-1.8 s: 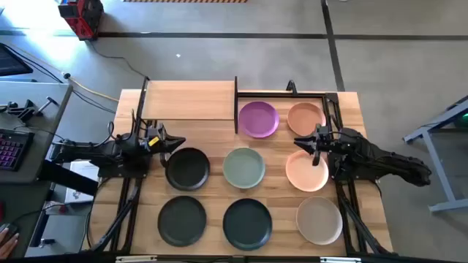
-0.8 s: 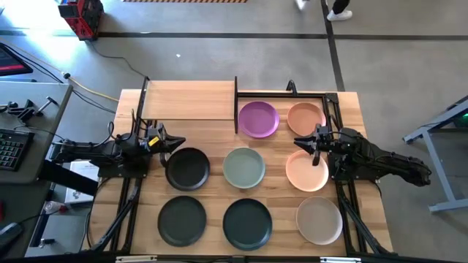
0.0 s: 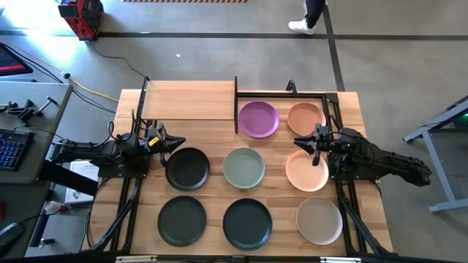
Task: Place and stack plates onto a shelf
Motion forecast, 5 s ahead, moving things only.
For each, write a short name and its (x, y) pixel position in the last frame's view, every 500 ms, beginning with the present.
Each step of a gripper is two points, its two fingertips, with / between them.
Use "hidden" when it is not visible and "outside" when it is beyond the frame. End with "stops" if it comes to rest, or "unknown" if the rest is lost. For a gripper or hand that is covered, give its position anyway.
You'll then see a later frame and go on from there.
robot's left gripper: (186, 140)/(186, 140) (186, 140)/(186, 140) (186, 139)/(186, 140) (186, 139)/(186, 139) (178, 127)/(178, 127) (165, 114)/(165, 114) (155, 94)/(155, 95) (172, 101)/(172, 101) (175, 104)/(175, 104) stops
robot's right gripper: (293, 142)/(294, 140) (293, 142)/(294, 140) (293, 142)/(294, 140) (293, 142)/(294, 140) (293, 142)/(294, 140) (308, 117)/(309, 115) (305, 103)/(306, 101) (279, 98)/(281, 96) (265, 115)/(266, 112) (260, 123)/(261, 120) (258, 129)/(259, 126)

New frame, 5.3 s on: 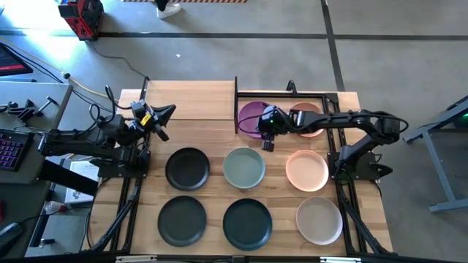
purple plate: (259, 119) (259, 119) (259, 119) (260, 118) (262, 118) (265, 116) (269, 110) (272, 98) (265, 68) (248, 59) (221, 75)
robot's left gripper: (176, 106)/(176, 106) (177, 107)/(177, 107) (177, 107)/(177, 107) (177, 107)/(177, 107) (177, 107)/(177, 107) (178, 108)/(178, 108) (178, 108)/(179, 109) (171, 96)/(172, 97) (164, 86)/(166, 87) (165, 82)/(167, 84) (170, 88)/(172, 89)
robot's right gripper: (257, 134)/(257, 129) (257, 139)/(257, 135) (259, 140)/(260, 137) (260, 140)/(260, 139) (260, 136)/(260, 136) (260, 130)/(260, 130) (264, 126)/(264, 126) (266, 114)/(266, 114) (260, 90)/(260, 90) (243, 79)/(243, 79) (222, 101)/(222, 101)

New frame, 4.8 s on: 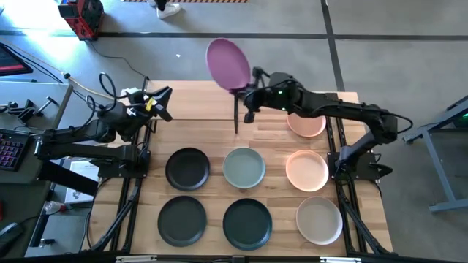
purple plate: (228, 65) (211, 91) (209, 95) (213, 97) (215, 101) (217, 100) stops
robot's left gripper: (169, 87)/(171, 88) (171, 89)/(173, 90) (171, 90)/(173, 91) (179, 98)/(181, 98) (187, 97)/(189, 97) (190, 97)/(192, 97) (190, 94)/(192, 94) (196, 96)/(198, 96) stops
robot's right gripper: (230, 92)/(230, 92) (218, 112)/(218, 112) (217, 116)/(217, 116) (221, 119)/(221, 119) (223, 122)/(223, 122) (224, 121)/(224, 121) (227, 121)/(227, 121) (227, 121)/(227, 121) (226, 120)/(226, 120) (225, 119)/(225, 119) (224, 124)/(224, 123)

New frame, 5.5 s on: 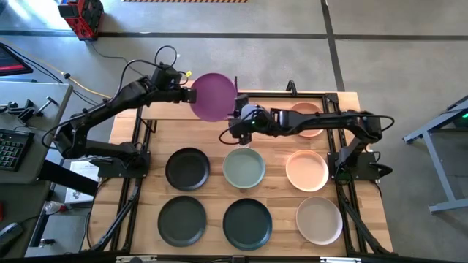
robot's left gripper: (192, 94)/(192, 94) (186, 92)/(186, 92) (190, 95)/(190, 95) (190, 95)/(191, 94) (191, 95)/(192, 95) (191, 92)/(192, 92) (191, 95)/(192, 95) (191, 96)/(195, 95) (187, 90)/(190, 90) (193, 112)/(195, 113) (195, 135)/(195, 137)
robot's right gripper: (228, 118)/(228, 114) (235, 108)/(236, 103) (235, 108)/(235, 104) (235, 108)/(236, 104) (235, 109)/(236, 104) (235, 109)/(236, 105) (236, 110)/(236, 105) (236, 110)/(237, 106) (235, 122)/(235, 117) (243, 144)/(244, 140) (252, 167)/(253, 163)

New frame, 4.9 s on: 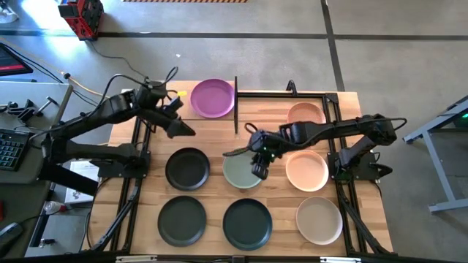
dark teal plate: (247, 224) (247, 224) (247, 224) (247, 224) (247, 224) (247, 224) (247, 224) (248, 225) (248, 223) (244, 214) (234, 197)
robot's left gripper: (194, 132)/(195, 134) (188, 149)/(188, 152) (180, 162)/(180, 165) (182, 158)/(182, 161) (182, 156)/(183, 159) stops
robot's right gripper: (251, 163)/(252, 160) (253, 191)/(255, 187) (251, 199)/(252, 195) (253, 201)/(254, 197) (254, 200)/(256, 196) (255, 201)/(256, 197) (254, 202)/(255, 198) (254, 203)/(255, 199) (255, 203)/(255, 202) (250, 192)/(250, 192) (241, 175)/(241, 175)

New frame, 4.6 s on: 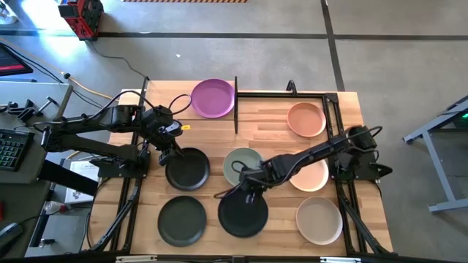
dark teal plate: (243, 212) (232, 193) (224, 137) (218, 102) (213, 66) (216, 78) (213, 87) (212, 93) (212, 94) stops
robot's left gripper: (183, 153)/(183, 157) (183, 151)/(184, 154) (183, 146)/(186, 149) (183, 142)/(186, 144) (183, 135)/(187, 137) stops
robot's right gripper: (249, 189)/(249, 189) (239, 169)/(239, 169) (236, 115)/(236, 115) (237, 68)/(237, 68) (234, 60)/(234, 60) (237, 72)/(237, 72) (233, 80)/(233, 80) (232, 85)/(232, 85) (231, 85)/(232, 85) (230, 86)/(232, 85) (234, 84)/(236, 83)

